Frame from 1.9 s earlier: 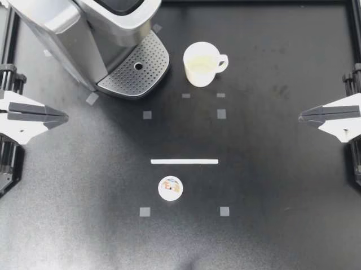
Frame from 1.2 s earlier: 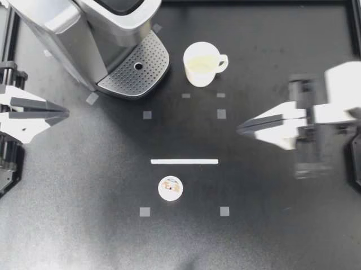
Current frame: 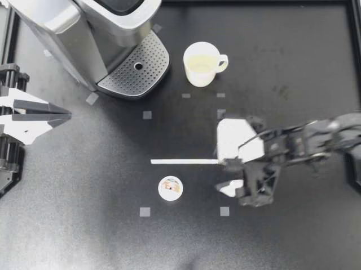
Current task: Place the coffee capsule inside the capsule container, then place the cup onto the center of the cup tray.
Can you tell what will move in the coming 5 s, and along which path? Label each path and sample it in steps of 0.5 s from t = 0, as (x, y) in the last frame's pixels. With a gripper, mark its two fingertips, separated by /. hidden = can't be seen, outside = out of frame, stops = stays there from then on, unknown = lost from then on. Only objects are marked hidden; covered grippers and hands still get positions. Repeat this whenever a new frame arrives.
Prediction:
white coffee capsule: (170, 188) (170, 188) (170, 188) (170, 188) (171, 188) (172, 188) (173, 187) (185, 182) (200, 159) (219, 141) (230, 138)
robot's left gripper: (68, 114)/(67, 121) (69, 115)/(68, 122) (68, 115)/(68, 122) (67, 114)/(67, 121) (67, 114)/(67, 122) (67, 114)/(67, 122) (71, 115)/(70, 122) (122, 91)/(123, 97) (143, 79)/(144, 85) (142, 43)/(144, 49) (149, 45)/(150, 49)
robot's right gripper: (218, 193)/(217, 148) (201, 203)/(198, 159) (185, 209)/(182, 166) (179, 211)/(176, 168) (171, 211)/(168, 168) (170, 207)/(168, 171) (171, 200)/(169, 175) (185, 195)/(185, 169) (204, 173)/(203, 144) (228, 153)/(228, 124) (239, 152)/(238, 122)

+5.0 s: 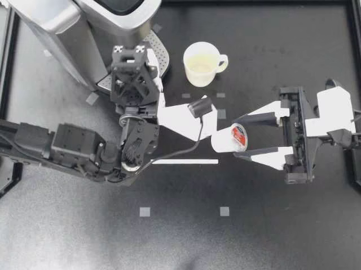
white coffee capsule: (230, 138) (230, 138) (230, 138) (230, 137) (229, 136) (229, 133) (228, 130) (225, 120) (202, 37) (172, 9) (155, 7)
silver coffee machine lid: (119, 8) (119, 8) (116, 7) (112, 4) (108, 2) (104, 2) (101, 2) stops
robot's left gripper: (149, 45)/(150, 49) (149, 44)/(149, 48) (137, 28)/(138, 32) (136, 20)/(137, 24) outside outside outside outside outside outside outside
robot's right gripper: (239, 152)/(238, 122) (239, 152)/(238, 122) (239, 151)/(238, 121) (239, 150)/(238, 120) (239, 150)/(239, 120) (243, 148)/(242, 117) (242, 147)/(242, 116) (238, 139)/(238, 106) (215, 46)/(225, 11) (171, 22)/outside (157, 18)/outside

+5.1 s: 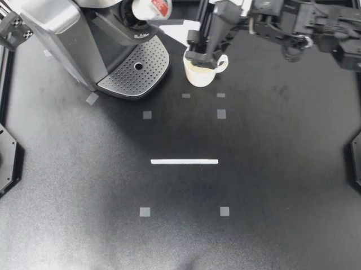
white coffee capsule: (152, 7) (145, 7) (142, 9) (139, 11) (138, 12) (138, 12) (137, 10) (136, 10) hidden hidden hidden
silver coffee machine lid: (98, 2) (98, 2) (98, 2) (98, 2) (98, 2) (98, 2) (100, 2) (103, 3) (109, 3) (114, 4) (118, 7)
robot's left gripper: outside outside outside outside outside outside outside outside outside outside (124, 1)/(128, 6)
robot's right gripper: (154, 19)/outside (146, 19)/outside (141, 22)/outside (136, 26)/outside (154, 28)/outside (205, 30)/outside (232, 31)/(242, 2) (248, 30)/(258, 0) (250, 30)/(260, 1) (253, 35)/(262, 6) (254, 38)/(263, 9)

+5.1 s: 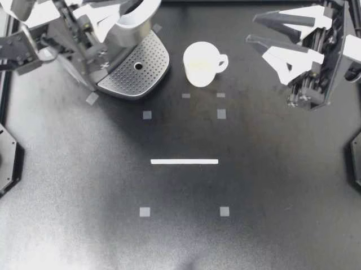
white cup with handle: (203, 64) (203, 64) (203, 64) (203, 64) (203, 64) (203, 64) (203, 64) (201, 64) (193, 62) (185, 60) (161, 56)
robot's left gripper: outside/(132, 3) outside outside (92, 27)/(96, 33) (90, 30)/(93, 36) (87, 31)/(90, 37) (87, 32)/(90, 38) (87, 33)/(90, 39) (87, 32)/(90, 38) (88, 33)/(91, 39) (82, 34)/(86, 40)
robot's right gripper: (252, 40)/(261, 11) (228, 50)/(235, 22) (246, 37)/(247, 10) (242, 49)/(238, 19) (233, 62)/(231, 32) (229, 67)/(228, 38) (225, 72)/(224, 45) (223, 74)/(222, 53) (222, 67)/(222, 61) (202, 64)/(202, 58) (181, 59)/(180, 53)

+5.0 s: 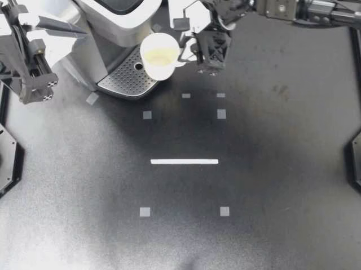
white cup with handle: (161, 56) (153, 53) (149, 53) stops
robot's left gripper: (82, 34)/(86, 40) (81, 35)/(85, 41) (80, 35)/(83, 41) (80, 35)/(83, 41) (81, 36)/(85, 42) (87, 10)/(90, 16) outside outside outside outside outside
robot's right gripper: (181, 59)/(180, 53) (173, 56)/(173, 51) (167, 56)/(167, 51) (168, 65)/(166, 45) (172, 70)/(170, 45) (198, 68)/(199, 42) (223, 66)/(227, 43) (237, 62)/(242, 45) (239, 62)/(245, 47) stops

